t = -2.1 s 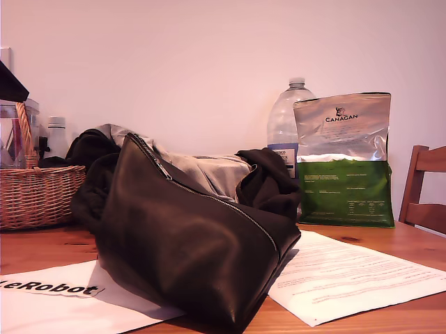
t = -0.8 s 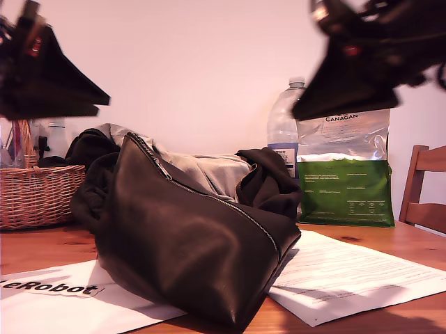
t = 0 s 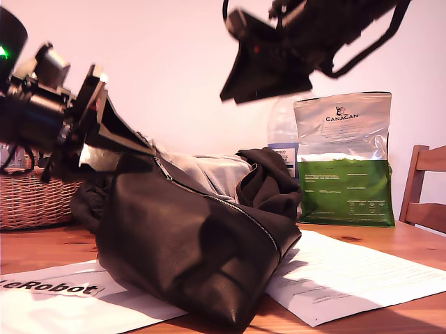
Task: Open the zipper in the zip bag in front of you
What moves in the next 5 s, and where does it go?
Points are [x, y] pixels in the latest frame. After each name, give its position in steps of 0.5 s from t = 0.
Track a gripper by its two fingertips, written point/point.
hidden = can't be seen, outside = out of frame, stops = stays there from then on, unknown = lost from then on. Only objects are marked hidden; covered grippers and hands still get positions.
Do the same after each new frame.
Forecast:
black leather zip bag: [192, 238] [192, 236] [193, 235] [192, 234] [191, 234] [190, 233] [188, 233] [185, 233] stops
robot's left gripper: [143, 168]/[155, 153] [152, 160]/[153, 158] [155, 155]/[156, 154] [155, 154]/[156, 153] [154, 153]/[154, 152] [154, 151]/[154, 150] [153, 152]/[153, 151] [146, 151]/[146, 150] stops
robot's right gripper: [221, 97]/[233, 99] [202, 107]/[215, 108] [181, 135]/[196, 136] [155, 146]/[169, 149] [160, 169]/[171, 169] [164, 166]/[166, 166] [168, 173]/[170, 173] [173, 180]/[174, 180] [164, 170]/[176, 169] [158, 166]/[167, 165] [154, 171]/[164, 168]

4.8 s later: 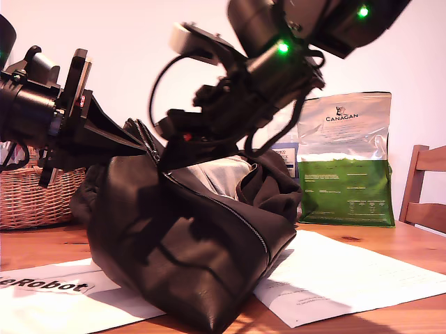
robot's left gripper: [145, 153]/[146, 152] [145, 153]/[146, 152] [146, 152]/[146, 152] [146, 153]/[146, 152] [146, 153]/[146, 152] [146, 153]/[146, 152] [143, 163]/[143, 162] [144, 158]/[144, 157] [145, 151]/[145, 150] stops
robot's right gripper: [157, 169]/[167, 167] [155, 175]/[166, 172] [153, 176]/[158, 174] [154, 176]/[157, 175] [155, 176]/[156, 176] [153, 184]/[166, 179] [151, 176]/[164, 172] [147, 171]/[157, 168] [148, 167]/[152, 166] [151, 169]/[152, 168] [158, 171]/[159, 171]

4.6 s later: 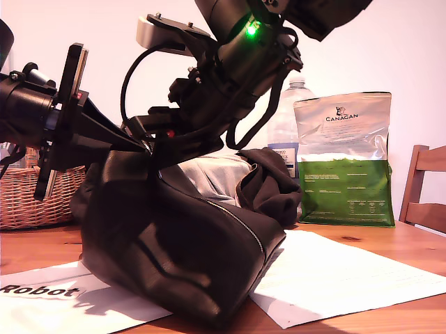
black leather zip bag: [176, 230] [177, 228] [178, 227] [177, 229] [177, 232] [175, 234] [173, 235] [171, 235] [170, 235] [167, 235] [165, 235]
paper sheet with LeRobot logo: [64, 299] [64, 299] [64, 299] [64, 299] [64, 299] [63, 299] [61, 299] [59, 300] [59, 300] [57, 299] [55, 299]
robot's left gripper: [145, 151]/[146, 150] [143, 149]/[143, 148] [139, 152]/[142, 145] [132, 164]/[143, 140] [150, 157]/[151, 155] [147, 157]/[148, 156] [149, 154]/[150, 152] stops
robot's right gripper: [152, 169]/[153, 169] [161, 174]/[162, 174] [163, 182]/[164, 182] [163, 181]/[163, 181] [162, 180]/[163, 180] [165, 184]/[165, 184] [147, 181]/[155, 178] [136, 176]/[147, 172] [143, 178]/[148, 176] [145, 178]/[147, 177] [152, 188]/[152, 187]

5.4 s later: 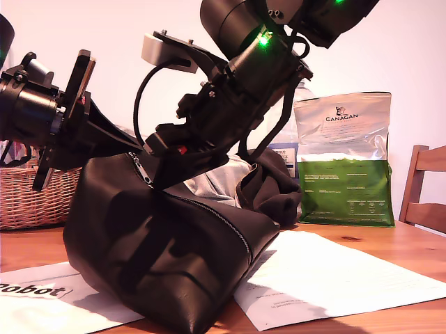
robot's left gripper: [141, 153]/[141, 151] [141, 152]/[142, 150] [142, 151]/[143, 149] [144, 147]/[145, 145] stops
robot's right gripper: [152, 189]/[155, 188] [130, 173]/[145, 170] [139, 174]/[153, 172] [139, 169]/[152, 168] [140, 168]/[149, 168] [137, 172]/[149, 170] [133, 173]/[146, 171] [135, 174]/[143, 172] [138, 174]/[141, 174] [140, 177]/[141, 176] [129, 181]/[143, 177]

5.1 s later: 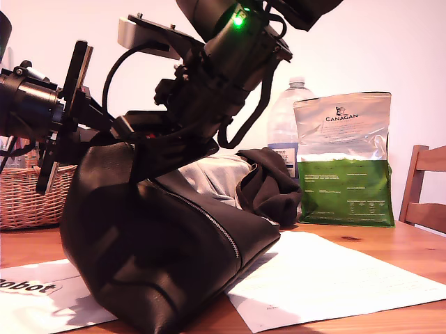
robot's right gripper: [131, 181]/[146, 177] [142, 172]/[157, 168] [140, 169]/[152, 167] [143, 169]/[144, 169] [151, 181]/[152, 181] [145, 182]/[155, 180] [123, 165]/[136, 163] [144, 168]/[155, 167] [137, 167]/[149, 166] [139, 168]/[143, 168] [141, 172]/[143, 172]

